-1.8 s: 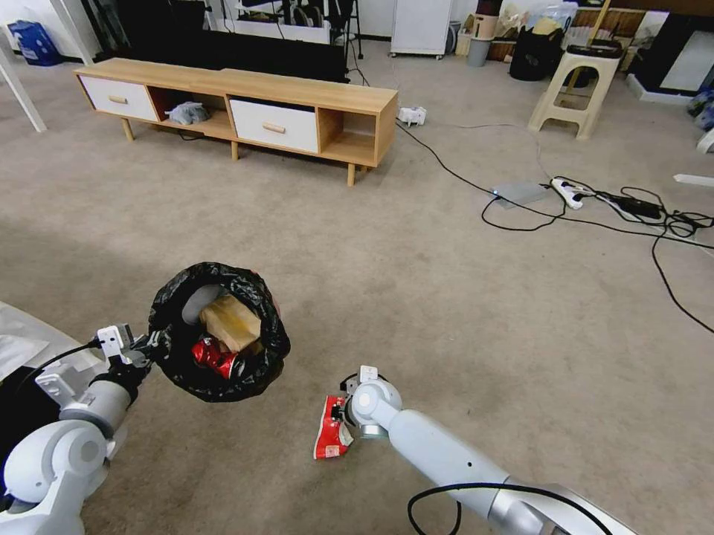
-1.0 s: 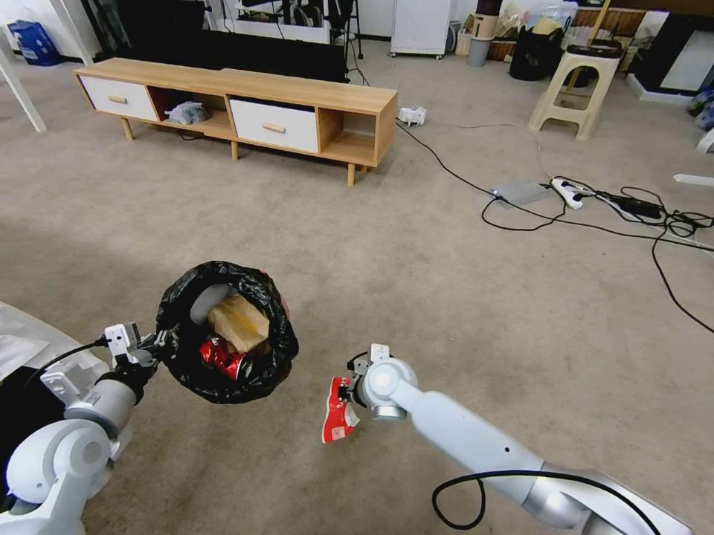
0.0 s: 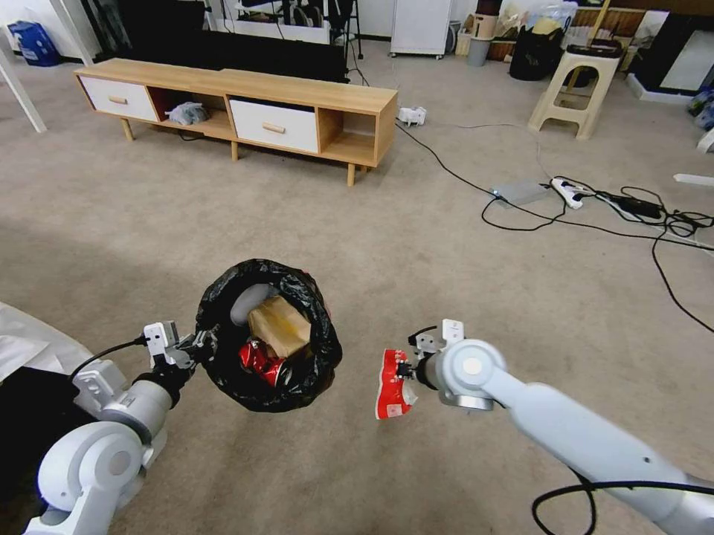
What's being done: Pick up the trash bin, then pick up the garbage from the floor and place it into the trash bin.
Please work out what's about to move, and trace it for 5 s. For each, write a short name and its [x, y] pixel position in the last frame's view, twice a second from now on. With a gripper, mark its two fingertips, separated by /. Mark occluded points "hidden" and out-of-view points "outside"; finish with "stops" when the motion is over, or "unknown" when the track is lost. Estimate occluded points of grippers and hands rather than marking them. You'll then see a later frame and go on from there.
trash bin with black liner: [269, 335] [270, 340] [272, 342] [288, 353] [305, 364] [315, 371] [321, 375] [325, 377] [332, 383] [332, 383] [328, 379]
crushed red paper cup: [394, 386] [413, 356] [436, 322] [438, 272] [440, 222] [405, 231] [378, 249] [354, 275] [329, 304] [318, 329] [314, 343]
robot's left gripper: [222, 319]/[222, 318] [223, 322]/[223, 322] [224, 323]/[225, 323] [238, 327]/[239, 327] [259, 339]/[260, 339] [271, 346]/[272, 346] [276, 347]/[276, 347] [281, 350]/[282, 350] stops
robot's right gripper: [402, 370]/[402, 370] [419, 342]/[418, 342] [439, 313]/[439, 313] [459, 267]/[459, 267] [446, 209]/[445, 210] [413, 208]/[412, 208] [387, 237]/[386, 237] [361, 267]/[361, 268] [339, 297]/[338, 297] [329, 318]/[329, 319] [327, 334]/[327, 335]

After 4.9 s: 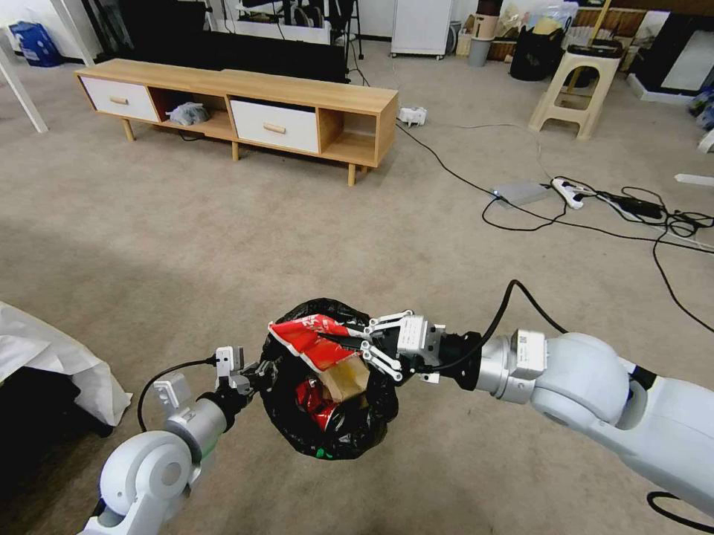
trash bin with black liner: [329, 379] [324, 378] [319, 377] [317, 376] [315, 377] [313, 380] [310, 380] [311, 380] [311, 380] [308, 376] [307, 374]
crushed red paper cup: [316, 341] [307, 353] [308, 362] [309, 357] [307, 357] [304, 360] [301, 359] [301, 360] [301, 359] [299, 356] [298, 354]
robot's left gripper: [286, 352]/[286, 352] [280, 351]/[280, 351] [276, 351]/[276, 351] [273, 350]/[273, 350] [273, 351]/[273, 351] [270, 355]/[271, 354] [264, 354]/[265, 354] [265, 353]/[265, 353] [265, 352]/[266, 352] [263, 348]/[263, 348] [261, 345]/[262, 345]
robot's right gripper: [328, 332]/[327, 333] [318, 347]/[318, 348] [318, 328]/[308, 363] [327, 314]/[308, 381] [331, 309]/[312, 379] [348, 293]/[330, 371] [379, 267]/[356, 341] [472, 245]/[438, 309] [560, 240]/[506, 294] [656, 258]/[577, 300] [703, 303]/[607, 333]

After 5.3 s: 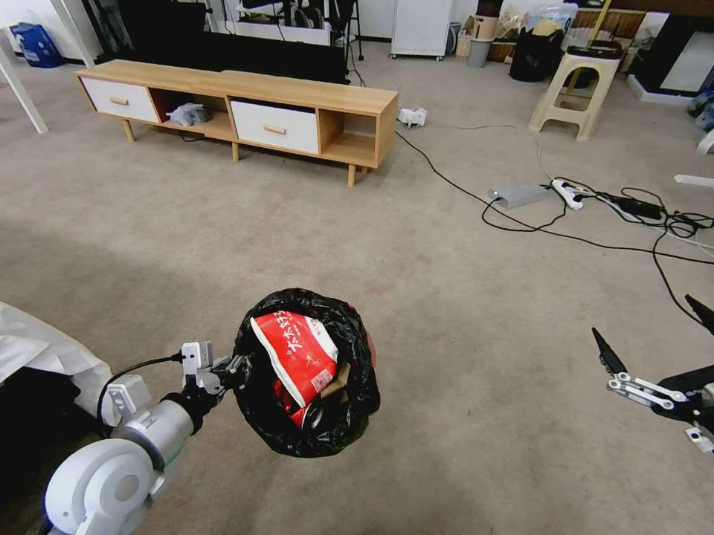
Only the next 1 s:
robot's right gripper: [690, 303]/[596, 334] [674, 310]/[584, 343] [669, 311]/[581, 343]

